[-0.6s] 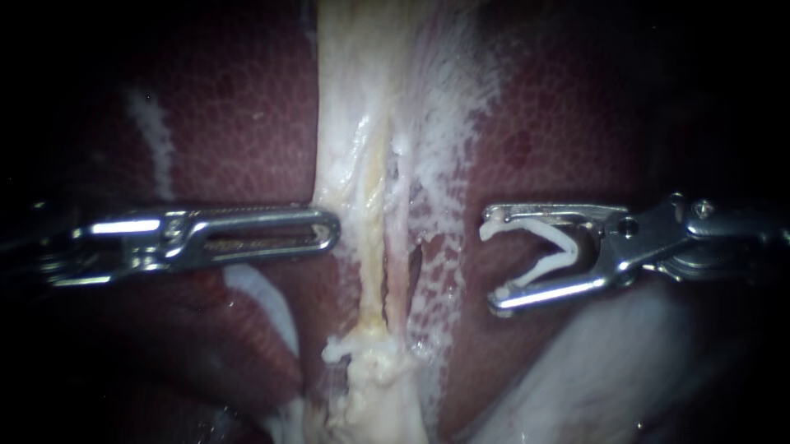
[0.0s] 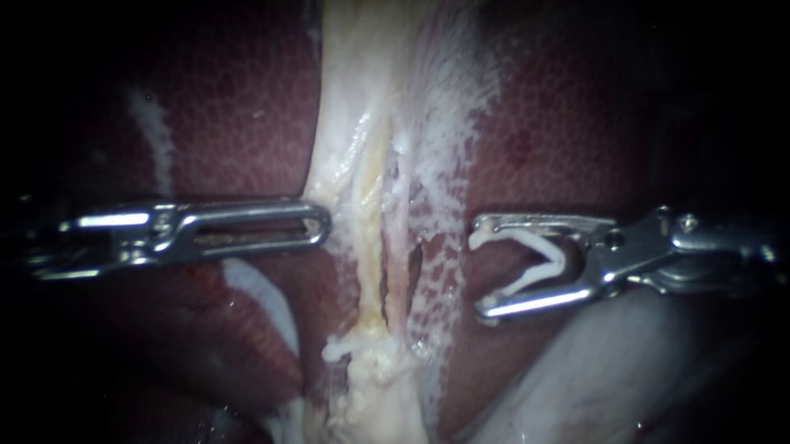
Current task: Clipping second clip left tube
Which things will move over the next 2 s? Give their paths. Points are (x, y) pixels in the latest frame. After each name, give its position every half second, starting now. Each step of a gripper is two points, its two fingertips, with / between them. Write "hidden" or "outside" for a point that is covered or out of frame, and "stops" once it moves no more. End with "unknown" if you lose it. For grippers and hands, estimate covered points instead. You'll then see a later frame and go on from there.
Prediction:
white surgical clip: (521, 264) (431, 301) (375, 323) (342, 338) (324, 341)
pale gallbladder neck with duct: (360, 141) (347, 143) (343, 144) stops
left gripper: (330, 221)/(327, 231) (302, 206)/(299, 217) (295, 202)/(292, 213) stops
right gripper: (473, 224)/(479, 316) (389, 268)/(387, 344) (337, 294)/(335, 364) (303, 313)/(306, 380) (286, 317)/(290, 382)

